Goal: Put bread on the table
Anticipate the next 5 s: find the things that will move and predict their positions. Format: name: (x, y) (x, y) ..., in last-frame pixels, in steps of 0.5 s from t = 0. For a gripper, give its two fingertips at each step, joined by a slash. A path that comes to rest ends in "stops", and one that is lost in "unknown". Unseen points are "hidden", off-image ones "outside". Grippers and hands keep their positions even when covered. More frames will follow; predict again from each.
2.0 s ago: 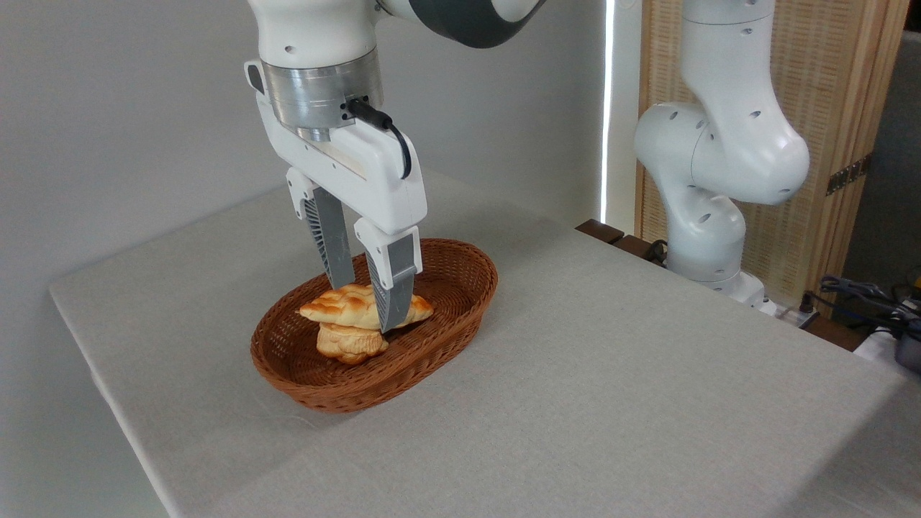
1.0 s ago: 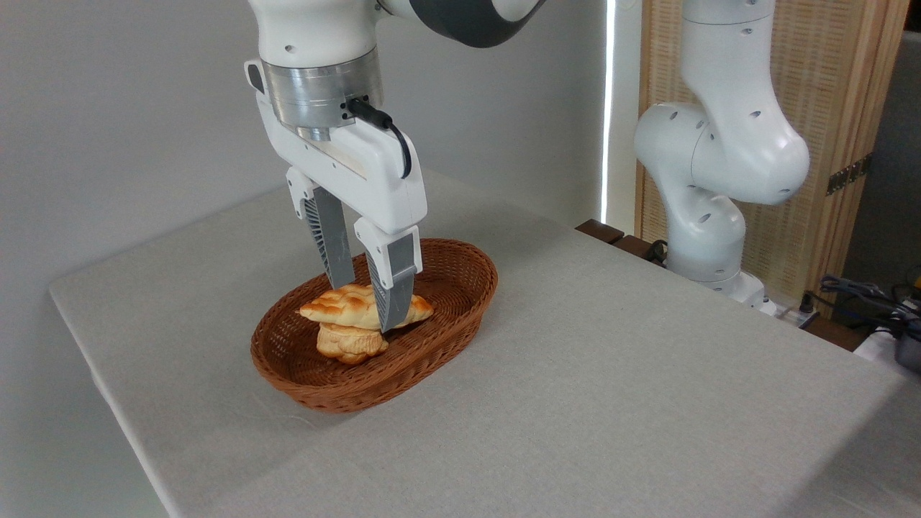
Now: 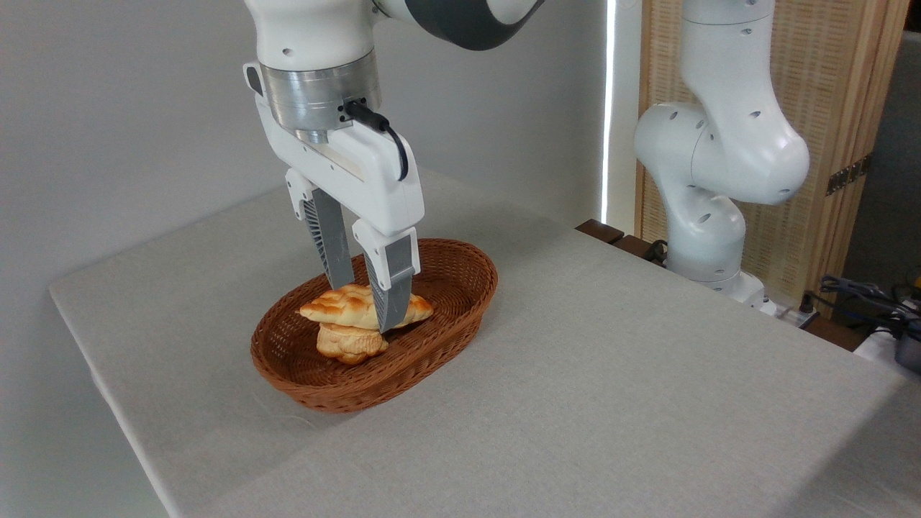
long golden braided bread: (366, 307) (366, 307) (366, 307) (366, 307) (366, 307) (366, 307) (360, 305) (361, 294) (388, 296) (439, 338) (451, 381)
robot gripper: (341, 288)/(387, 331) (328, 275)/(366, 319) (322, 269)/(351, 312) (331, 278)/(354, 319) (340, 289)/(360, 326) (345, 299)/(360, 328) (342, 296)/(354, 321) (343, 283)/(355, 306) (368, 285)/(385, 307) (420, 328)/(443, 353) (417, 341)/(450, 373)

